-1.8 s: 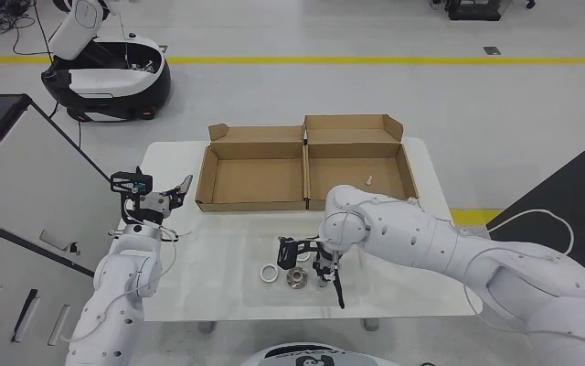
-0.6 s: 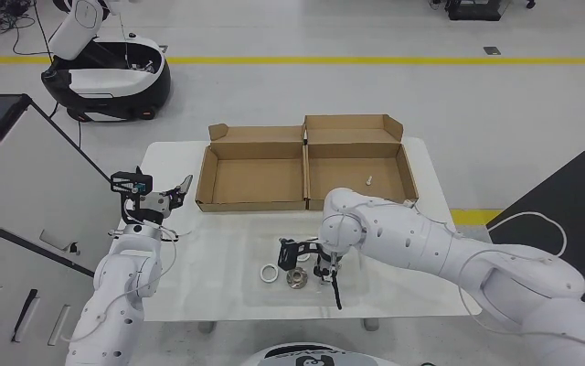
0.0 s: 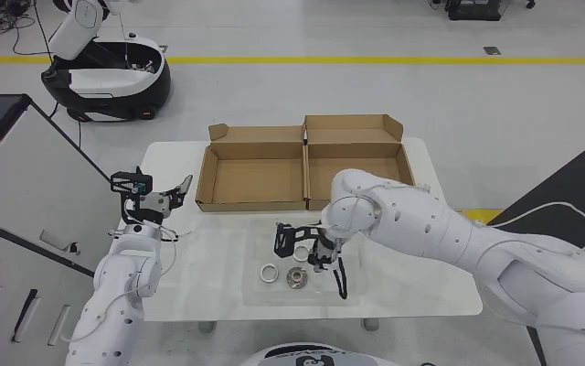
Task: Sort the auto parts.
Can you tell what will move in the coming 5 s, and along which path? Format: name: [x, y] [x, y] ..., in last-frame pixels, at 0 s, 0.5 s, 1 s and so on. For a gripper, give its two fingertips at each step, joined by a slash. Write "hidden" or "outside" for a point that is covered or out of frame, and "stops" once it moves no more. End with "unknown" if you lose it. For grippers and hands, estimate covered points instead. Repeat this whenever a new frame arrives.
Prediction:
small silver bolt: hidden hidden [271, 210] [256, 201] [238, 190] [234, 188] [234, 184] [251, 175] [269, 176] [283, 183] [283, 185]
robot's right gripper: [318, 265]/[318, 265] [309, 242]/[309, 242] [281, 210]/[281, 210] [245, 191]/[245, 191] [234, 183]/[234, 183] [234, 183]/[234, 183] [234, 183]/[234, 183] [248, 172]/[248, 172] [270, 171]/[269, 171] [277, 182]/[276, 181] [284, 181]/[283, 181]

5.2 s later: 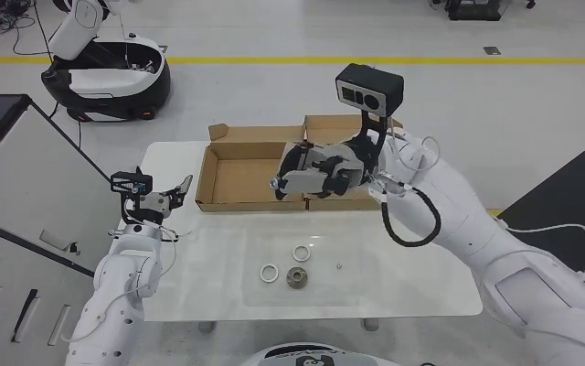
small silver bolt: [274, 184] [330, 173] [340, 166] [333, 188] [355, 185] [364, 183] [365, 162] [385, 132] [384, 114] [381, 112] hidden
robot's right gripper: [268, 180]/[267, 180] [319, 170]/[317, 169] [328, 162]/[327, 162] [321, 185]/[319, 184] [350, 179]/[348, 179] [350, 179]/[348, 179] [358, 159]/[357, 158] [390, 125]/[389, 124] [382, 111]/[382, 111] [383, 111]/[383, 110] [365, 110]/[365, 110]

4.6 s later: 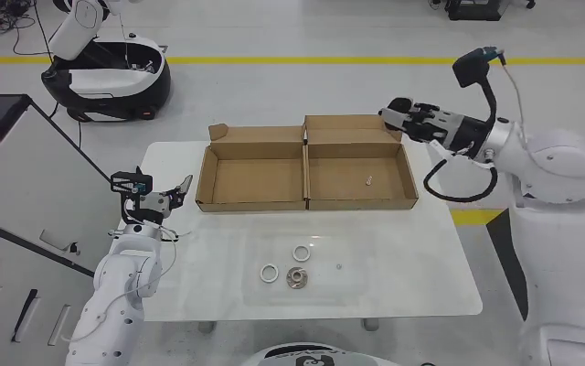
small silver bolt: [380, 113] hidden hidden hidden hidden hidden hidden hidden [346, 185] stops
robot's right gripper: [381, 112]/[381, 111] [361, 111]/[361, 111] [348, 125]/[348, 124] [345, 148]/[345, 148] [348, 158]/[349, 158] [347, 171]/[348, 171] [348, 180]/[349, 179] [349, 185]/[350, 184] [338, 182]/[359, 172] [327, 157]/[363, 134] [318, 148]/[355, 119]

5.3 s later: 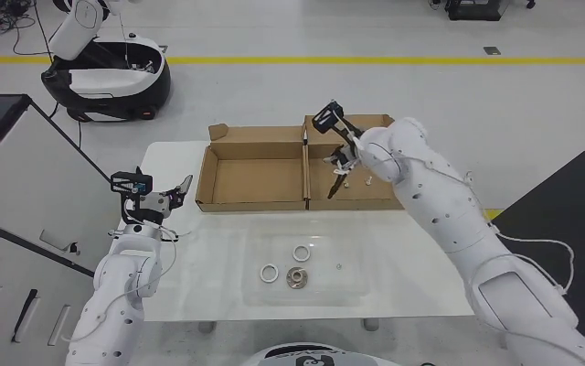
robot's right gripper: [324, 164]/[362, 130] [329, 196]/[362, 152] [331, 197]/[364, 151] [328, 220]/[348, 167] [332, 245]/[335, 186] [331, 252]/[332, 193] [334, 282]/[330, 226] [335, 280]/[334, 237] [338, 271]/[338, 245] [337, 271]/[337, 247] [337, 270]/[337, 250]

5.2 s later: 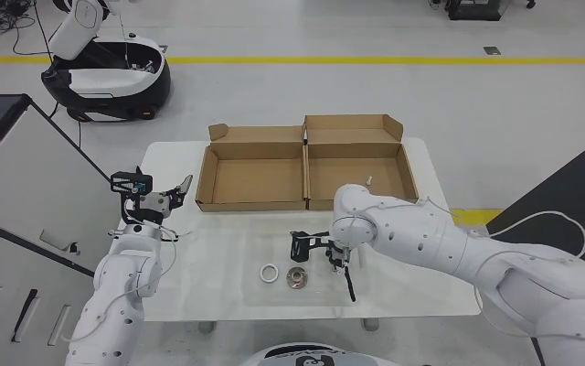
small silver bolt: hidden hidden hidden hidden [284, 241] [285, 237] [290, 232] [298, 225] [309, 214] [302, 217] [287, 225]
robot's right gripper: [336, 270]/[337, 251] [337, 264]/[338, 257] [329, 256]/[329, 256] [316, 257]/[316, 256] [284, 238]/[284, 237] [283, 234]/[283, 234] [289, 224]/[289, 224] [293, 217]/[293, 217] [298, 204]/[297, 203] [324, 200]/[323, 200] [260, 213]/[259, 213]

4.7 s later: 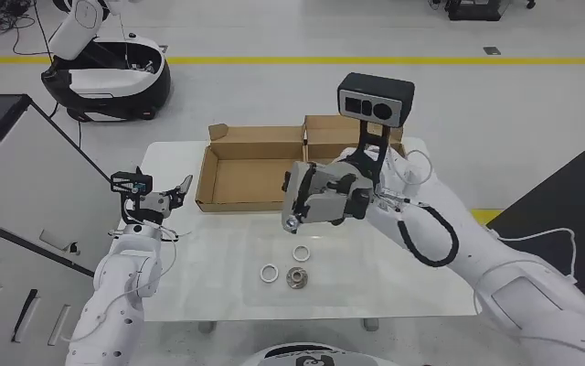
small silver bolt: [292, 222] [284, 226] [291, 215] [297, 205] [316, 187] [319, 178] [322, 168] [343, 142] [360, 106] [347, 108] [337, 121]
robot's right gripper: [283, 209]/[282, 209] [276, 213]/[275, 212] [316, 197]/[314, 197] [266, 201]/[265, 201] [317, 168]/[315, 168] [317, 168]/[315, 168] [317, 168]/[315, 168] [329, 135]/[328, 135] [368, 87]/[368, 87] [344, 103]/[344, 103] [340, 121]/[340, 120]

